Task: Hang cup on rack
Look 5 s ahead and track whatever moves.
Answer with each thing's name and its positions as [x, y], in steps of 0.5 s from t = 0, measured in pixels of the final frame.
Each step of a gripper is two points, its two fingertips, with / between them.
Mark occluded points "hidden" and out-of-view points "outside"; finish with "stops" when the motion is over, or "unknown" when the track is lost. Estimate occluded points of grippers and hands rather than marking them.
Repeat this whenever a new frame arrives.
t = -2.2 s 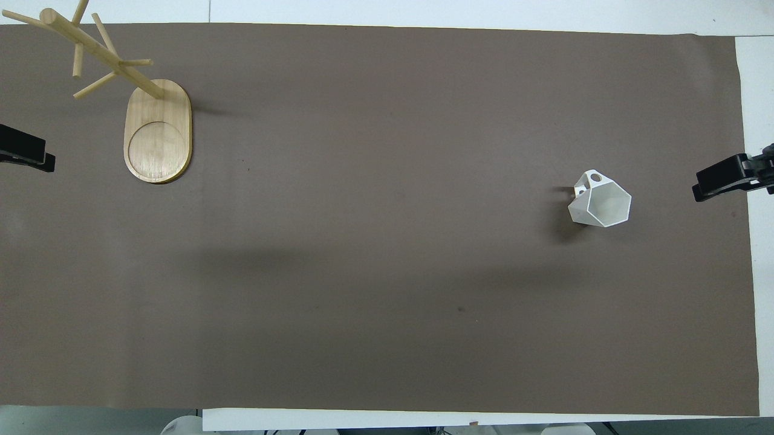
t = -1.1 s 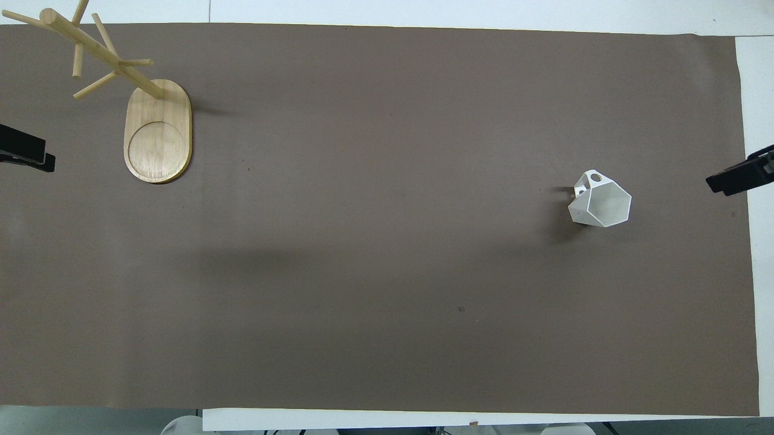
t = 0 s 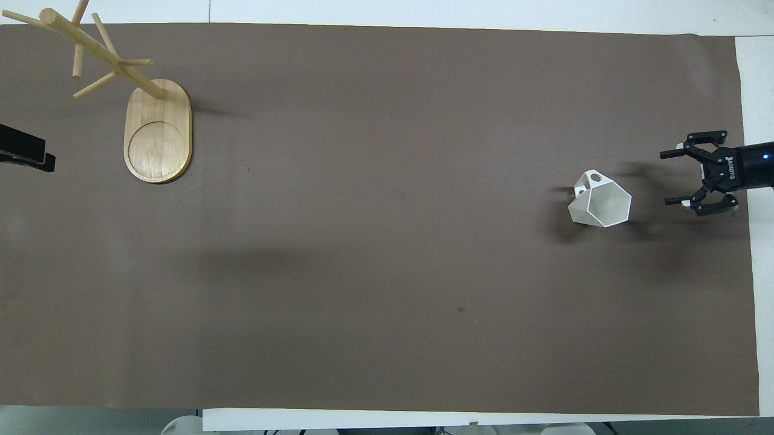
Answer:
white faceted cup: [600, 199] [599, 199] [599, 199] [597, 201] [583, 198] [516, 174] [395, 153] [326, 157] [300, 161] stops
robot's left gripper: [45, 163]/outside [45, 163]/outside [46, 163]/outside [48, 163]/outside [48, 163]/outside [51, 164]/outside [139, 154]/[72, 164] [251, 133]/[195, 156] [294, 133]/[243, 159] [298, 149]/[251, 173] [289, 165]/[273, 174]
robot's right gripper: [658, 158]/[662, 200] [604, 174]/[611, 215] [592, 182]/[602, 224] [579, 192]/[590, 233] [560, 197]/[570, 231] [493, 163]/[503, 199] [368, 152]/[371, 188] [320, 153]/[318, 191] [297, 157]/[293, 195] stops

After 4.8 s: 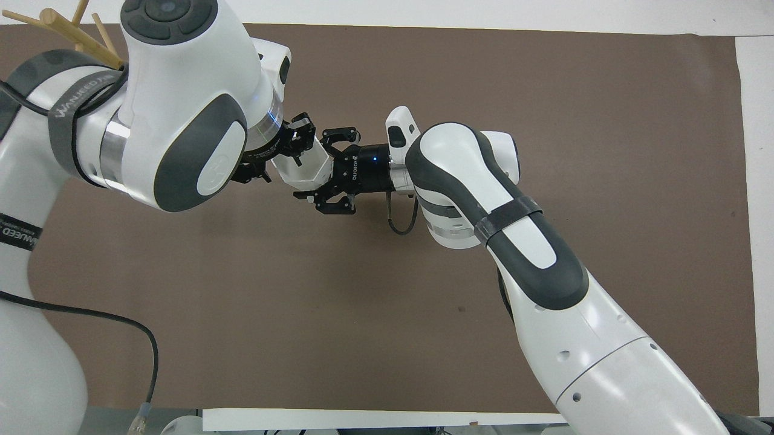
white faceted cup: [302, 160] [305, 158] [305, 159] [299, 121] [279, 78] [248, 66] [219, 58] [196, 61] [180, 69] [164, 80] [151, 82]
robot's left gripper: [295, 159]/[265, 175] [283, 169]/[280, 170] [285, 167]/[282, 169] [271, 125]/[268, 126] [259, 101]/[257, 102] [223, 84]/[221, 85] [204, 76]/[203, 78] [176, 84]/[175, 85] [171, 91]/[170, 93] [155, 99]/[155, 101] [142, 101]/[142, 107]
robot's right gripper: [299, 155]/[295, 193] [301, 154]/[296, 191] [317, 147]/[315, 195] [481, 153]/[492, 198] [632, 167]/[647, 216] [680, 149]/[661, 196] [770, 169]/[714, 195] [764, 182]/[694, 195] [770, 194]/[700, 201] stops

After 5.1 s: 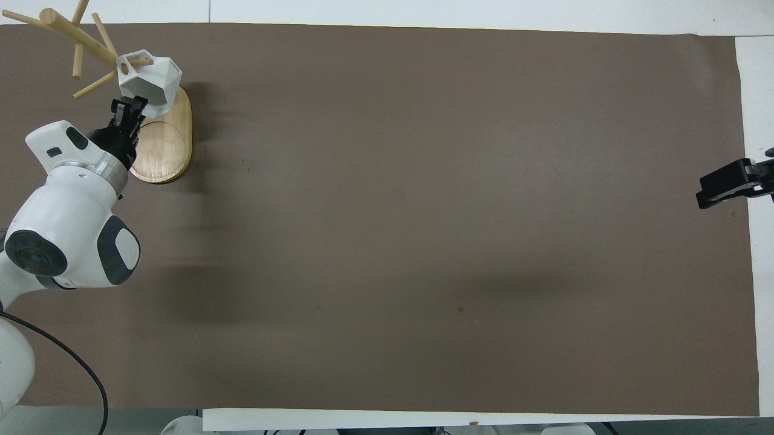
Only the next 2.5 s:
robot's left gripper: [140, 100]/[140, 109] [123, 107]/[122, 146] [94, 118]/[95, 159] [94, 107]/[80, 150] [84, 104]/[52, 145] [71, 135]/[15, 160]

